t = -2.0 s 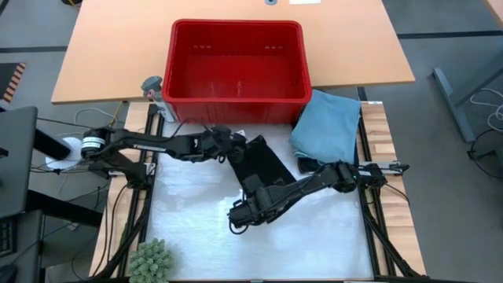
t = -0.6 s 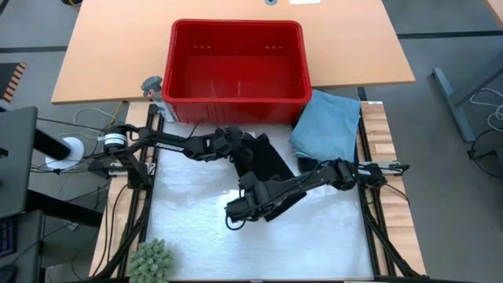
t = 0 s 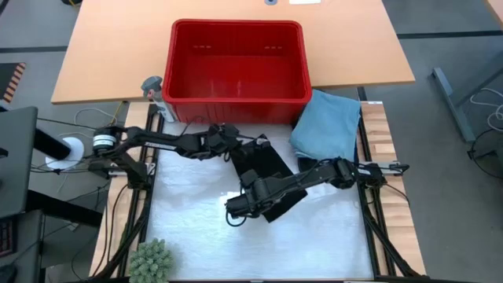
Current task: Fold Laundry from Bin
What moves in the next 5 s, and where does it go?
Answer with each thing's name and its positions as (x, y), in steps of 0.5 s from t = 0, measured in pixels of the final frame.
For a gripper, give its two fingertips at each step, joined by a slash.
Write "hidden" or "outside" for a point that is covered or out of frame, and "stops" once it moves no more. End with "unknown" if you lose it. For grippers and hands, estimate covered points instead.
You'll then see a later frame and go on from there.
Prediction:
black garment: (267, 178) (267, 178) (267, 178) (261, 173) (257, 171) (252, 169) (251, 169) (262, 189) (264, 196) stops
robot's left gripper: (238, 135)/(243, 140) (231, 148)/(234, 150) (230, 152)/(232, 153) (223, 154)/(223, 154) (214, 156)/(214, 156) (208, 155)/(208, 155) (207, 158)/(207, 158) (219, 171)/(219, 171) (222, 178)/(222, 178) stops
robot's right gripper: (259, 188)/(259, 187) (259, 179)/(259, 179) (259, 176)/(259, 176) (260, 182)/(260, 182) (257, 179)/(261, 176) (261, 174)/(265, 167) (280, 116)/(285, 109) (276, 128)/(281, 123) (250, 152)/(254, 148) (254, 158)/(262, 153) (254, 166)/(262, 160)

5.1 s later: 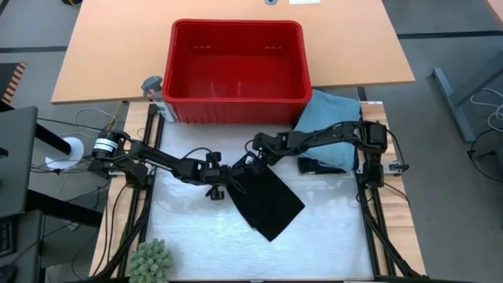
black garment: (264, 197) (264, 196) (266, 191) (267, 186) (267, 185) stops
robot's left gripper: (224, 177)/(224, 177) (225, 177)/(225, 177) (225, 177)/(225, 177) (225, 177)/(225, 177) (225, 178)/(225, 178) (224, 177)/(224, 177) (224, 177)/(224, 177) (229, 180)/(229, 180) (233, 171)/(233, 172) (240, 168)/(240, 168) (229, 169)/(229, 169)
robot's right gripper: (254, 166)/(262, 161) (253, 160)/(253, 160) (251, 147)/(251, 147) (240, 148)/(241, 148) (236, 146)/(240, 141) (241, 158)/(245, 152) (240, 158)/(240, 157) (240, 160)/(240, 160) (237, 151)/(238, 149) (258, 152)/(259, 151) (262, 179)/(263, 175)

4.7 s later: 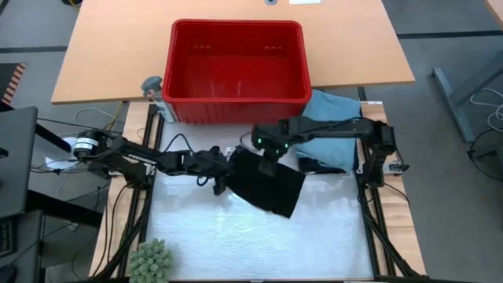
robot's right gripper: (265, 160)/(266, 158) (260, 180)/(262, 172) (256, 187)/(258, 176) (259, 193)/(262, 183) (266, 184)/(266, 184) (283, 172)/(284, 172) (300, 164)/(300, 163) (299, 166)/(302, 161) (291, 195)/(299, 191) (289, 190)/(297, 186) (285, 194)/(292, 190)

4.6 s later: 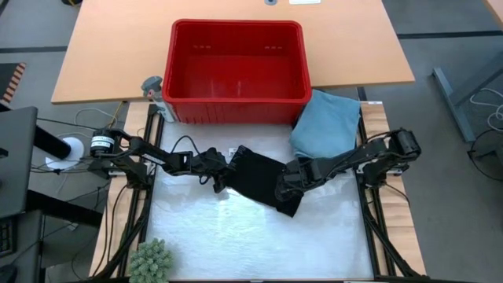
robot's left gripper: (229, 174)/(229, 174) (229, 174)/(229, 174) (229, 174)/(229, 174) (229, 174)/(229, 174) (229, 174)/(229, 174) (228, 170)/(228, 170) (247, 168)/(247, 168) (271, 184)/(270, 192) (269, 178)/(268, 188) (266, 181)/(265, 191) (266, 181)/(266, 190)
robot's right gripper: (287, 190)/(294, 186) (284, 195)/(291, 191) (297, 188)/(298, 187) (301, 204)/(306, 200) (289, 215)/(294, 208) (282, 211)/(287, 204) (286, 219)/(289, 210) (290, 223)/(293, 209) (287, 217)/(291, 203) (293, 215)/(294, 214) (287, 206)/(287, 206)

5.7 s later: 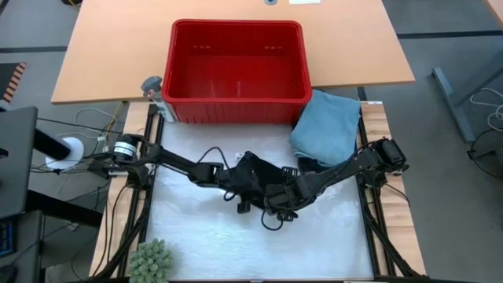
black garment: (259, 182) (255, 180) (254, 180) (252, 181) (250, 182) (248, 182) (245, 183) stops
robot's left gripper: (263, 187)/(263, 196) (263, 194)/(264, 203) (259, 200)/(260, 209) (260, 203)/(260, 212) (258, 208)/(258, 217) (253, 206)/(253, 216) (243, 206)/(243, 216) (234, 202)/(234, 212) (244, 199)/(246, 210) stops
robot's right gripper: (280, 193)/(280, 193) (276, 188)/(276, 188) (269, 183)/(269, 183) (253, 179)/(253, 178) (245, 179)/(244, 175) (250, 178)/(247, 166) (263, 188)/(259, 178) (264, 202)/(260, 191) (265, 203)/(261, 191) (264, 199)/(260, 189) (259, 189)/(259, 188)

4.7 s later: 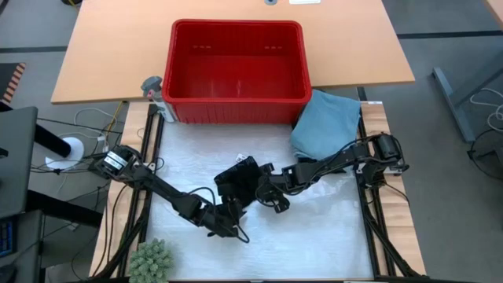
black garment: (242, 183) (243, 182) (244, 181) (244, 181) (243, 180) (242, 180) (242, 180) (242, 180) (242, 179) (244, 177) (248, 167)
robot's left gripper: (245, 201)/(246, 210) (245, 202)/(247, 211) (243, 204)/(245, 214) (238, 196)/(241, 205) (239, 180)/(243, 189) (230, 185)/(233, 194) (228, 185)/(232, 194) (228, 186)/(232, 194) (229, 187)/(232, 195) (234, 187)/(237, 195) (210, 153)/(215, 162)
robot's right gripper: (263, 195)/(261, 189) (250, 177)/(250, 177) (256, 161)/(256, 158) (249, 156)/(250, 148) (260, 183)/(258, 175) (257, 193)/(253, 183) (252, 205)/(244, 193) (248, 201)/(242, 189) (253, 197)/(250, 191) (247, 193)/(247, 192) (245, 166)/(245, 165)

